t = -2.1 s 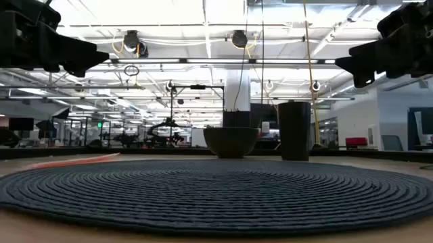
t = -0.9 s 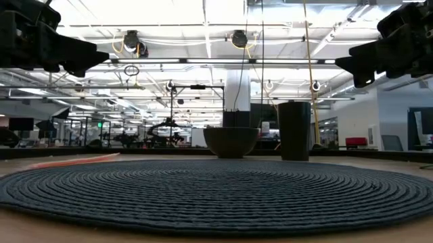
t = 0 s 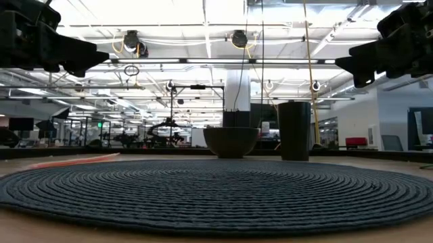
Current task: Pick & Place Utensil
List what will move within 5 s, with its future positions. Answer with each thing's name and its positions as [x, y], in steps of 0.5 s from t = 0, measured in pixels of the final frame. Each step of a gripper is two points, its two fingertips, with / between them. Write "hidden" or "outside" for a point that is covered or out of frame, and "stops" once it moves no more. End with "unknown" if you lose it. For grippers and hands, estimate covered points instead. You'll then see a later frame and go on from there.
robot's left gripper: [108, 55]/[96, 47] [108, 55]/[96, 47] [108, 55]/[96, 47] [108, 48]/[96, 35] [109, 49]/[98, 34] [112, 56]/[108, 45] [111, 49]/[108, 35] [111, 52]/[108, 36] [107, 28]/[97, 10] outside [124, 19]/[126, 9]
robot's right gripper: [348, 74]/[336, 82] [348, 75]/[336, 82] [347, 69]/[335, 73] [346, 56]/[335, 69] [344, 29]/[333, 45] outside outside outside outside outside outside

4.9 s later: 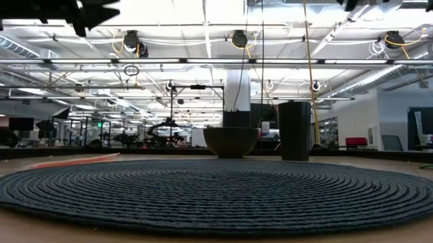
robot's left gripper: [121, 12]/[121, 0] [129, 39]/[135, 30] [135, 50]/[141, 43] [139, 56]/[145, 48] [139, 60]/[145, 53] [138, 63]/[144, 56] stops
robot's right gripper: outside [290, 15]/[297, 18] [274, 52]/[279, 55] [251, 87]/[256, 90] [242, 106]/[248, 110] [235, 116]/[242, 119] [240, 120]/[247, 123] [242, 122]/[249, 124] [242, 131]/[250, 133] [246, 132]/[250, 132] [248, 132]/[249, 132]

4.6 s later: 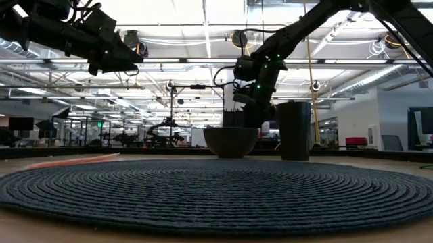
black bowl: [231, 141] [231, 141] [231, 141] [232, 141] [234, 141] [234, 137] [234, 114] [235, 90] [247, 97] [264, 105] [267, 105]
robot's left gripper: [138, 66]/[144, 59] [138, 66]/[144, 59] [138, 66]/[144, 59] [138, 66]/[144, 59] [138, 66]/[144, 59] [137, 68]/[143, 61] [139, 67]/[144, 60] [149, 58]/[149, 43] [162, 77]/[163, 59] [159, 71]/[156, 56] [141, 78]/[129, 67]
robot's right gripper: [247, 132]/[250, 132] [247, 132]/[249, 132] [247, 133]/[251, 134] [247, 137]/[251, 137] [246, 135]/[247, 136] [247, 135]/[247, 135] [244, 109]/[244, 109] [241, 92]/[241, 92] [243, 92]/[243, 92] [256, 112]/[256, 112] [254, 119]/[254, 119]

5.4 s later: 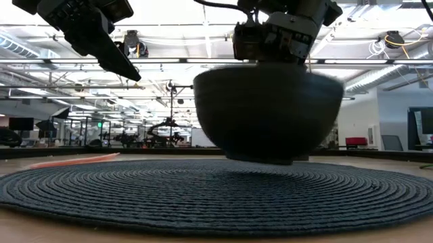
black bowl: [267, 111] [254, 126] [254, 127] [254, 127] [253, 127] [252, 126] [251, 126] [244, 121] [226, 115] [194, 109] [150, 104]
robot's left gripper: [141, 78]/[129, 66] [142, 75]/[131, 62] [169, 76]/[167, 53] [190, 93]/[197, 79] [202, 108]/[210, 95] [204, 116]/[210, 101] [205, 129]/[211, 116] [207, 127]/[211, 120] [209, 122]/[209, 122] [205, 109]/[205, 109] [158, 106]/[158, 106]
robot's right gripper: [251, 121]/[251, 122] [245, 118]/[246, 121] [254, 57]/[254, 63] [304, 17]/[302, 23] [316, 10]/[311, 18] [316, 11]/[311, 19] [316, 11]/[311, 19] stops

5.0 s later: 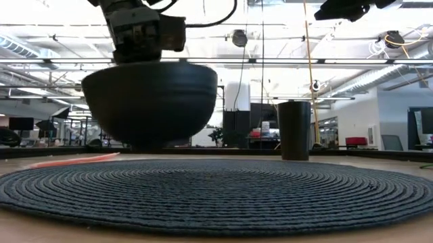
black bowl: [150, 103] [145, 126] [150, 126] [156, 128] stops
robot's left gripper: [160, 105]/[160, 105] [154, 118]/[154, 117] [159, 122]/[159, 121] [172, 118]/[172, 115] [178, 76]/[181, 69] [138, 30]/[138, 22] [123, 28]/[116, 16] [105, 6]/outside [105, 7]/outside [104, 13]/outside [104, 12]/outside
robot's right gripper: [317, 14]/[312, 21] [317, 14]/[312, 21] [319, 28]/[314, 33] [319, 29]/[314, 34] [319, 29]/[314, 35] [353, 82]/[350, 90] [388, 134]/[389, 138] outside outside outside outside

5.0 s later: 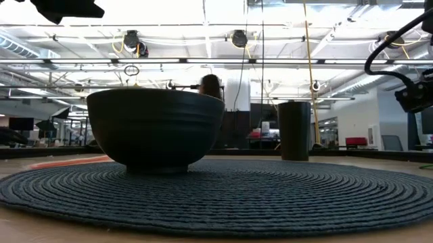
copper spoon with green handle: [428, 167] [426, 167] [416, 155] [386, 113] [342, 54] [301, 20] [255, 21] [207, 23] [191, 31] [190, 31] [188, 32]
robot's left gripper: [104, 12]/outside [104, 12]/outside [104, 12]/outside [105, 12]/outside [113, 6]/outside outside outside outside outside outside outside
robot's right gripper: outside outside outside [370, 119]/[370, 119] [311, 15]/[311, 16] outside outside outside outside [169, 0]/[168, 1] [167, 4]/[165, 9]

